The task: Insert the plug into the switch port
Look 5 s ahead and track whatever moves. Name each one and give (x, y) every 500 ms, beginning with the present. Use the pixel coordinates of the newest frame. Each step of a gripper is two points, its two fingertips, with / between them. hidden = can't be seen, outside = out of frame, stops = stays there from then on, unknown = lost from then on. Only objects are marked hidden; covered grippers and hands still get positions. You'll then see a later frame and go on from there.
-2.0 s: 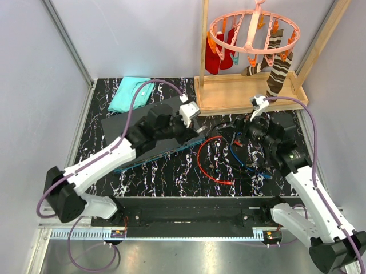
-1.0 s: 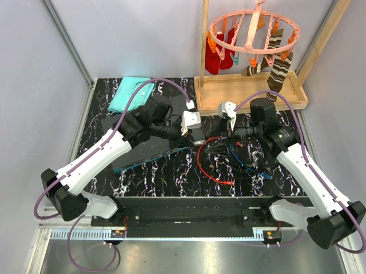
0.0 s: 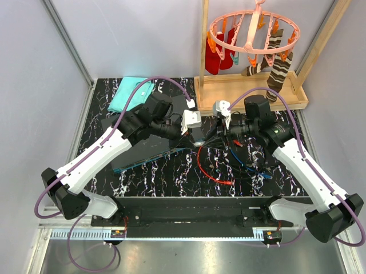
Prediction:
small silver plug module: (199, 143) (198, 145) (190, 159) (178, 163) (177, 154) (176, 150) (175, 153) stops
left gripper: (195, 146)/(196, 142) (191, 148)/(196, 141) (166, 143)/(176, 134) (151, 132)/(158, 124) (148, 118)/(154, 113) (147, 111)/(153, 107) (148, 113)/(154, 109) stops
right gripper: (202, 146)/(202, 142) (201, 146)/(201, 143) (193, 161)/(193, 158) (181, 166)/(183, 163) (178, 158)/(181, 156) (178, 155)/(180, 153) (175, 157)/(179, 155) (173, 158)/(177, 156) stops

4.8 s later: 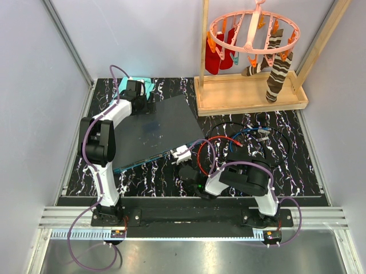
left gripper: (149, 114)/(156, 110) (149, 114)/(156, 110) (149, 114)/(156, 110) (149, 114)/(156, 110) (150, 112)/(157, 108) (150, 108)/(157, 104) (152, 107)/(159, 103) (153, 108)/(160, 105) (153, 110)/(161, 107) (153, 113)/(160, 110) (152, 122)/(158, 117)
right gripper: (173, 156)/(176, 155) (172, 156)/(176, 154) (171, 156)/(175, 154) (170, 155)/(174, 152) (169, 154)/(174, 150) (173, 155)/(175, 153) (171, 154)/(174, 152) (170, 154)/(174, 152) (173, 154)/(175, 150) (185, 152)/(184, 143) (225, 140)/(223, 131)

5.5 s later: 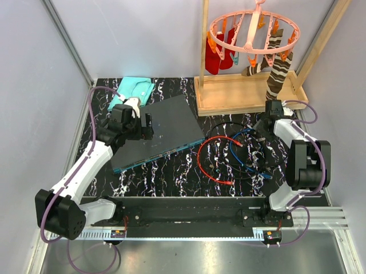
small silver plug module: (262, 139) (261, 139) (261, 139) hidden hidden hidden (201, 123) hidden hidden (175, 126) (178, 121)
left gripper: (150, 139)/(153, 133) (149, 140)/(152, 134) (149, 140)/(152, 134) (149, 140)/(152, 135) (150, 141)/(153, 135) (152, 137)/(158, 131) (161, 129)/(172, 123) (173, 129)/(183, 123) (178, 128)/(182, 124) (172, 123)/(174, 120) (174, 120)/(174, 117)
right gripper: (257, 135)/(253, 128) (262, 140)/(257, 134) (262, 140)/(258, 135) (260, 138)/(256, 133) (257, 135)/(254, 131) (238, 132)/(237, 128) (196, 129)/(196, 126) (182, 132)/(183, 129) (181, 132)/(182, 130) (183, 131)/(183, 128) (181, 127)/(181, 124)

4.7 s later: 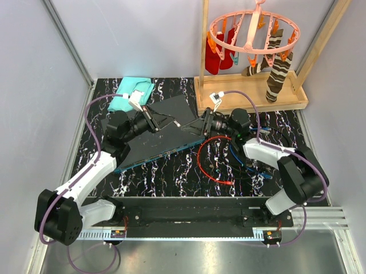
small silver plug module: (177, 123) (178, 120) (179, 120) (178, 121) (172, 145) (167, 154) (163, 156) hidden hidden hidden hidden
left gripper: (173, 122)/(174, 119) (174, 119)/(175, 116) (176, 120)/(176, 115) (176, 123)/(177, 119) (154, 128)/(157, 119) (138, 137)/(144, 129) (128, 148)/(137, 143) (127, 151)/(135, 147) stops
right gripper: (182, 130)/(182, 126) (180, 126)/(180, 123) (180, 125)/(181, 122) (181, 127)/(181, 124) (175, 150)/(176, 147) (169, 159)/(171, 156) (162, 160)/(166, 158) (160, 160)/(164, 158) (159, 160)/(162, 158) stops

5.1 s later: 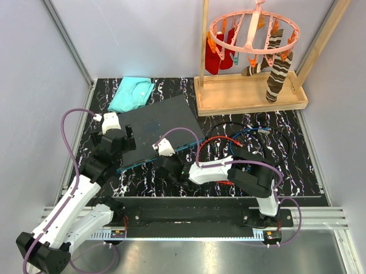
left gripper: (128, 152)/(136, 148) (128, 152)/(136, 148) (128, 152)/(136, 148) (128, 152)/(136, 148) (128, 152)/(136, 148) (128, 152)/(137, 148) (131, 143)/(139, 139) (137, 116)/(145, 111) (140, 109)/(149, 105) stops
right gripper: (156, 160)/(162, 157) (155, 160)/(162, 157) (155, 160)/(162, 157) (157, 159)/(160, 157) (156, 159)/(159, 157) (155, 157)/(158, 156) (160, 152)/(163, 150) (168, 161)/(171, 159) (169, 165)/(172, 164) (168, 165)/(172, 164) (167, 160)/(170, 159)

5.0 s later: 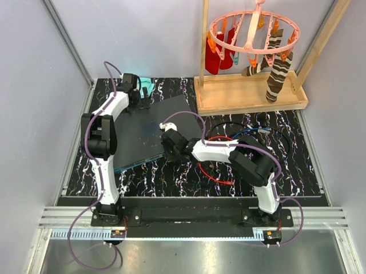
small silver plug module: (264, 131) (264, 131) hidden hidden hidden (264, 131) (264, 130) (264, 129) (251, 130) (217, 134) (186, 137)
left gripper: (141, 110)/(150, 107) (142, 111)/(152, 108) (140, 111)/(149, 108) (138, 112)/(147, 108) (135, 120)/(144, 116) (133, 133)/(140, 131) (132, 134)/(140, 131) (132, 134)/(140, 131) (136, 137)/(144, 133) (147, 145)/(156, 138) (157, 153)/(168, 142)
right gripper: (167, 160)/(170, 159) (167, 160)/(170, 159) (194, 147)/(196, 144) (221, 135)/(221, 129) (243, 128)/(245, 124) (263, 127)/(269, 128) (263, 130)/(268, 130) (263, 130)/(267, 130) (250, 130)/(253, 130) (217, 135)/(219, 133) (186, 139)/(187, 136)

